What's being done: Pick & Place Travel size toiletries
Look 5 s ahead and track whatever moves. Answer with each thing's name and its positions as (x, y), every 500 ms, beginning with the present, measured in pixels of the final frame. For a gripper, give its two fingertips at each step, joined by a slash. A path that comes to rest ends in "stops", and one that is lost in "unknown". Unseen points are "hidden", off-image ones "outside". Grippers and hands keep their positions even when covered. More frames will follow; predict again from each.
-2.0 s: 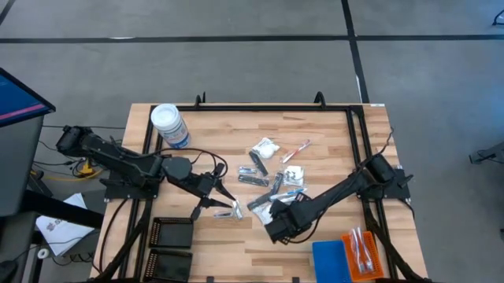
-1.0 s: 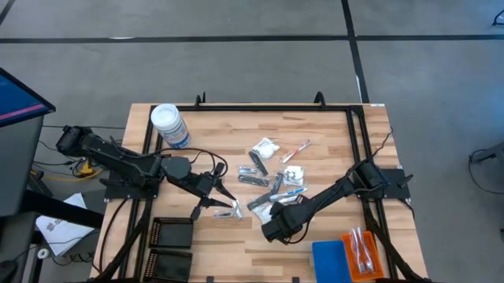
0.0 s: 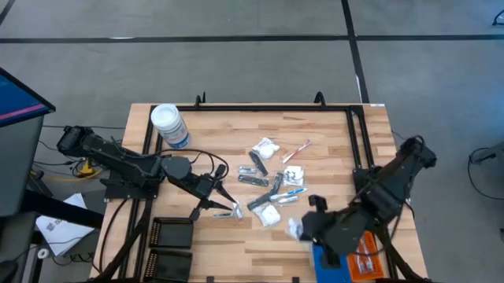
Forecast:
white plastic-wrapped packet: (296, 229) (287, 274) (265, 251) (258, 234) (256, 225) (254, 221) (254, 220) (254, 220) (235, 221) (212, 223) (200, 220)
robot's left gripper: (236, 204)/(233, 210) (251, 221)/(244, 234) (253, 219)/(244, 236) (254, 216)/(246, 233) (253, 220)/(244, 236) (255, 215)/(247, 232) (255, 215)/(250, 226) (252, 220)/(252, 221) (221, 230)/(220, 231) (199, 229)/(199, 230) (205, 219)/(205, 221)
robot's right gripper: (300, 242)/(300, 242) outside (272, 260)/(272, 260) (260, 235)/(260, 235) (264, 236)/(264, 236) (257, 225)/(257, 225) (255, 224)/(255, 224) (268, 226)/(266, 222) (267, 221)/(264, 214) (231, 197)/(230, 195) (236, 209)/(232, 203)

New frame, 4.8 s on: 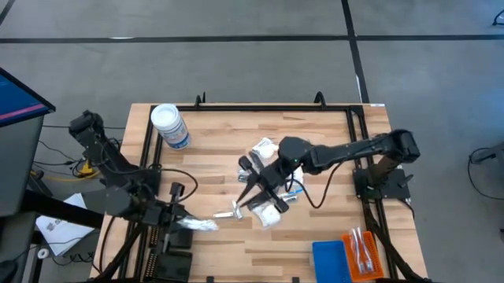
white plastic-wrapped packet: (198, 224) (203, 214) (203, 210) (202, 208) (206, 204) (207, 203) (209, 199) (212, 197) (215, 204) (216, 203) (218, 200)
robot's left gripper: (202, 222)/(202, 223) (207, 215)/(207, 216) (206, 206)/(206, 208) (206, 207)/(206, 208) (211, 204)/(211, 205) (210, 205)/(210, 206) (204, 185)/(206, 196) (180, 187)/(185, 203) (198, 214)/(201, 225) (184, 207)/(188, 219) (195, 247)/(195, 255)
robot's right gripper: (240, 207)/(237, 204) (233, 215)/(226, 201) (216, 216)/(209, 196) (215, 219)/(207, 199) (214, 217)/(207, 197) (211, 207)/(210, 201) (211, 198)/(211, 197) (219, 200)/(219, 199) (220, 209)/(220, 207) (221, 205)/(221, 203) (223, 203)/(222, 201)

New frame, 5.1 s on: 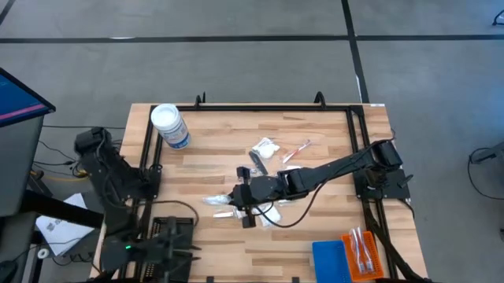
white plastic-wrapped packet: (218, 200) (218, 197) (220, 194) (220, 193) (219, 196) (218, 195) (218, 195) (214, 202) (188, 235) (186, 246) (184, 257)
robot's left gripper: (202, 251)/(201, 258) (207, 221)/(207, 227) (218, 187)/(217, 193) (226, 188)/(225, 194) (219, 196)/(218, 210) (220, 181)/(219, 200) (219, 191)/(219, 192) (208, 200)/(208, 200) (182, 235)/(182, 235) (174, 268)/(174, 268) (174, 271)/(174, 271)
robot's right gripper: (223, 203)/(222, 201) (227, 198)/(227, 196) (228, 197)/(227, 195) (226, 194)/(226, 193) (223, 197)/(223, 196) (222, 197)/(222, 195) (222, 198)/(222, 194) (222, 206)/(222, 193) (231, 215)/(228, 192) (235, 212)/(232, 189) (234, 206)/(232, 183)

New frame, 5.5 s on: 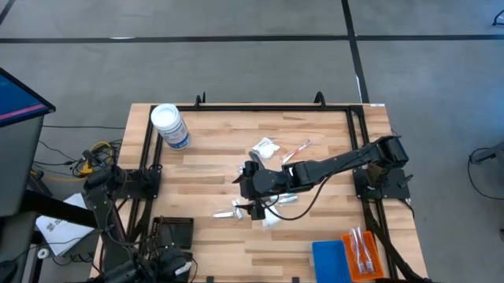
robot's left gripper: (176, 270)/(176, 270) (166, 265)/(166, 265) (171, 265)/(171, 265) (181, 261)/(181, 261) (181, 261)/(182, 261) (186, 261)/(191, 264) (171, 272)/(174, 274) (176, 277)/(176, 277) (162, 278)/(162, 278) (168, 276)/(168, 276) (176, 274)/(176, 274)
robot's right gripper: (235, 205)/(233, 183) (234, 196)/(232, 174) (232, 183)/(231, 162) stops

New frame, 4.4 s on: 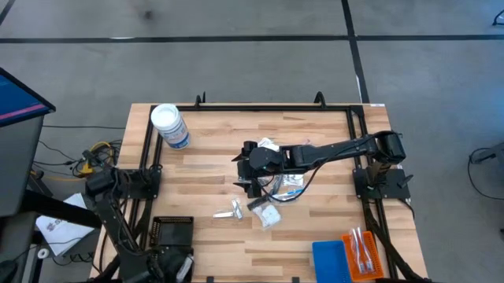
robot's left gripper: (168, 278)/(168, 278) (174, 275)/(174, 275) (181, 273)/(181, 273) (176, 273)/(176, 273) (189, 252)/(189, 252) (205, 238)/(205, 238) (226, 209)/(226, 209) (230, 187)/(230, 187) (230, 190)/(230, 190) (230, 189)/(230, 189) (228, 186)/(228, 186)
robot's right gripper: (233, 183)/(232, 161) (233, 183)/(232, 161) (233, 183)/(232, 161) (234, 183)/(232, 161) (250, 189)/(248, 168) (271, 215)/(267, 194) (280, 245)/(270, 223) (260, 189)/(265, 172) (256, 179)/(261, 166) (248, 177)/(253, 164) (249, 173)/(255, 160)

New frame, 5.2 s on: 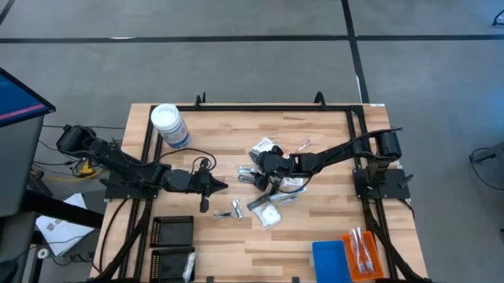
wrapped silver nail clipper: (249, 171) (249, 171) (249, 171) (248, 171) (247, 170) (247, 170) (248, 175) (252, 179) (274, 199) (320, 241) (327, 255)
robot's right gripper: (251, 172)/(257, 161) (250, 172)/(256, 160) (248, 170)/(254, 158) (247, 175)/(252, 163) (248, 178)/(251, 168) (250, 175)/(251, 173) (246, 180)/(247, 178) (248, 175)/(249, 173) (282, 200)/(283, 197) (330, 251)/(332, 249) (326, 264)/(328, 263)

